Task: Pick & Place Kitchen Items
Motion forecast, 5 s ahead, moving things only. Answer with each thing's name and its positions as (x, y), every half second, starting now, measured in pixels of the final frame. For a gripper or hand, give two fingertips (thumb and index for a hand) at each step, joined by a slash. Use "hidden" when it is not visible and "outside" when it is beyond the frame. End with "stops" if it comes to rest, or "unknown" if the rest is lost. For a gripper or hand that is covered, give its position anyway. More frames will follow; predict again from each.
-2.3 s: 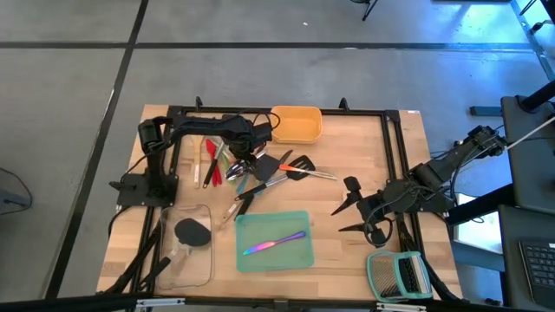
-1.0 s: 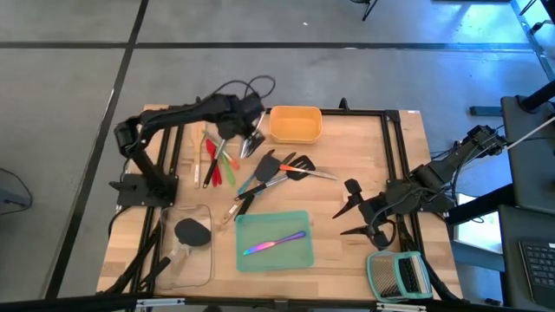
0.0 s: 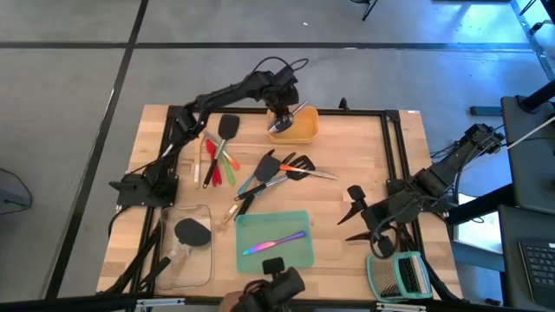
hand: (242, 293)/(245, 302) (244, 295)/(248, 303) (247, 296)/(251, 303) (251, 300)/(260, 283) outside outside outside outside outside outside outside
robot's left gripper: (287, 114)/(287, 114) (286, 119)/(286, 119) (282, 125)/(283, 125) (288, 114)/(290, 121) (291, 114)/(293, 123) (282, 160)/(283, 169) (285, 193)/(284, 201) (294, 219)/(294, 224) (289, 231)/(289, 237) (282, 248)/(282, 253) (284, 263)/(284, 266)

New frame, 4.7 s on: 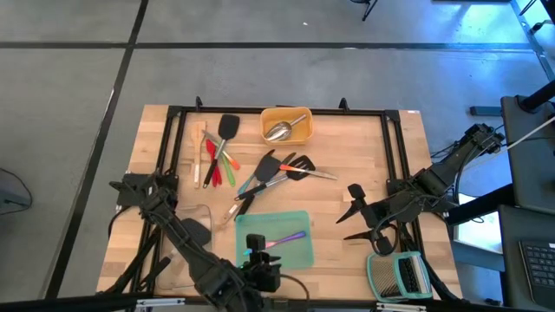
robot's left gripper: (280, 257)/(280, 262) (291, 280)/(291, 281) (282, 261)/(282, 262) (268, 217)/(268, 217) (268, 180)/(268, 180) (271, 170)/(271, 170) (270, 172)/(270, 172) (271, 168)/(271, 168) (271, 160)/(271, 161) stops
robot's right gripper: (344, 239)/(337, 224) (343, 239)/(336, 223) (337, 228)/(331, 212) (309, 204)/(306, 189) (299, 171)/(296, 157) (292, 161)/(290, 148) (296, 152)/(296, 140) (300, 149)/(301, 136) (307, 159)/(309, 147) (305, 161)/(306, 149) (306, 169)/(308, 158)

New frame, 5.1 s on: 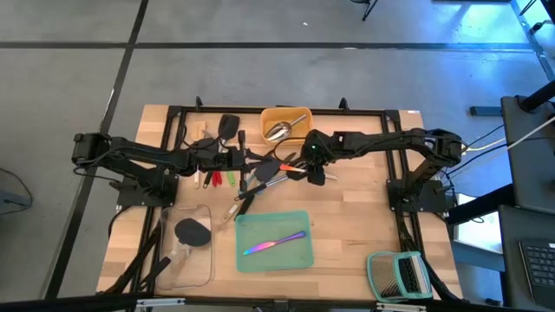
robot's left gripper: (272, 160)/(272, 160) (277, 160)/(277, 160) (277, 156)/(277, 159) (285, 161)/(285, 163) (288, 161)/(288, 162) (289, 162)/(288, 164) (294, 164)/(293, 168) (299, 164)/(298, 170) (298, 163)/(297, 171) (301, 167)/(300, 175) (296, 172)/(296, 173)
robot's right gripper: (306, 170)/(308, 160) (317, 177)/(319, 167) (325, 184)/(327, 174) (321, 182)/(323, 174) (325, 179)/(325, 177) (323, 178)/(323, 178) stops

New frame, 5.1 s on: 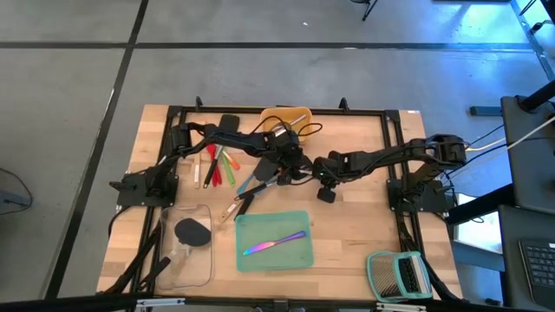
robot's right gripper: (323, 181)/(323, 181) (321, 177)/(321, 177) (320, 178)/(321, 175) (318, 181)/(320, 172) (315, 183)/(317, 175) (315, 183)/(318, 175) (316, 181)/(317, 178) (315, 183)/(316, 180) (315, 186)/(316, 183) (313, 187)/(314, 184) (310, 188)/(311, 185)

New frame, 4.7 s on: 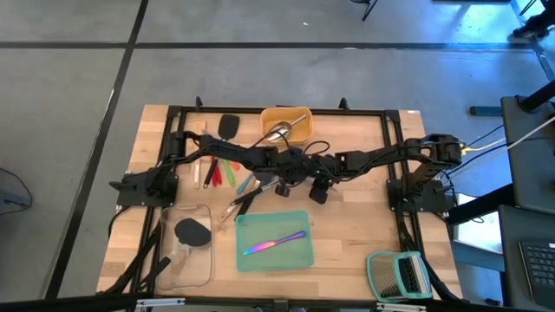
robot's left gripper: (302, 173)/(301, 176) (302, 170)/(300, 175) (299, 172)/(299, 172) (296, 176)/(296, 176) (287, 177)/(287, 177) (287, 178)/(287, 178) (287, 178)/(286, 178) (287, 178)/(287, 178) (287, 178)/(287, 178) (287, 176)/(287, 176) (285, 174)/(284, 180)
robot's right gripper: (313, 188)/(314, 185) (309, 187)/(310, 184) (308, 188)/(310, 182) (307, 188)/(309, 182) (307, 185)/(308, 185) (307, 186)/(307, 186) (304, 187)/(304, 186) (299, 189)/(300, 185) (302, 185)/(302, 183) stops

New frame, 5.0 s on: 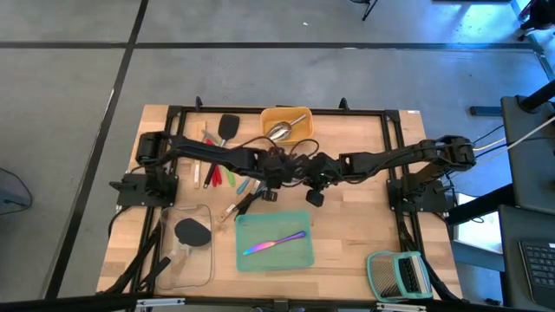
orange-handled knife: (298, 180) (286, 212) (271, 226) (264, 225) (265, 225) (267, 221) stops
robot's left gripper: (285, 174)/(284, 180) (265, 166)/(265, 175) (264, 161)/(267, 170) (264, 172)/(266, 181) (264, 173)/(266, 182) (264, 173)/(266, 182) (264, 173)/(266, 183) (265, 175)/(266, 185) (265, 175)/(266, 185) (263, 174)/(264, 183) (263, 170)/(264, 179)
robot's right gripper: (304, 184)/(304, 184) (300, 213)/(300, 213) (286, 227)/(286, 227) (277, 228)/(277, 228) (279, 228)/(279, 228) (282, 223)/(282, 223) (284, 222)/(284, 221) (284, 223)/(285, 221) (280, 225)/(280, 218) (287, 226)/(286, 219) (296, 210)/(295, 202)

